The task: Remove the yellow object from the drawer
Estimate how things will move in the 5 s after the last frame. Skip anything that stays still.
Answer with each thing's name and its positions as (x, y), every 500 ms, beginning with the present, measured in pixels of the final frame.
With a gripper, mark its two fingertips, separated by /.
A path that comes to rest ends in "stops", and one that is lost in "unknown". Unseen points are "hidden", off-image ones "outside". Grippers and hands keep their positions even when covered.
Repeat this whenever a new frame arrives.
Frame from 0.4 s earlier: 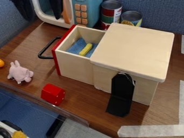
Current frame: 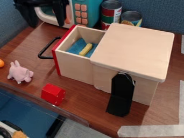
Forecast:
yellow toy stick: (86, 50) (86, 50) (86, 50) (86, 50) (86, 50) (86, 50) (85, 50) (83, 49) (80, 49) (76, 42) (53, 24)
wooden drawer with red front: (80, 54) (80, 54) (80, 54) (80, 54) (80, 54) (80, 54) (80, 54) (77, 54) stops
black robot gripper: (34, 27)/(62, 26) (49, 33)/(74, 34) (63, 39)/(87, 42) (71, 41)/(93, 45) (74, 43)/(97, 46) (74, 44)/(96, 48) (72, 45)/(94, 49) (71, 47)/(92, 51) (74, 48)/(85, 51) (72, 40)/(80, 42) (49, 23)/(57, 22)

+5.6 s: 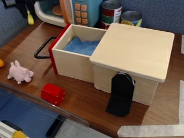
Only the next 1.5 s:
yellow toy stick: (30, 18) (26, 34) (27, 38) (34, 39)
black robot gripper: (26, 18)/(32, 16) (22, 35)/(29, 32) (22, 40)/(30, 37) (17, 34)/(34, 28)

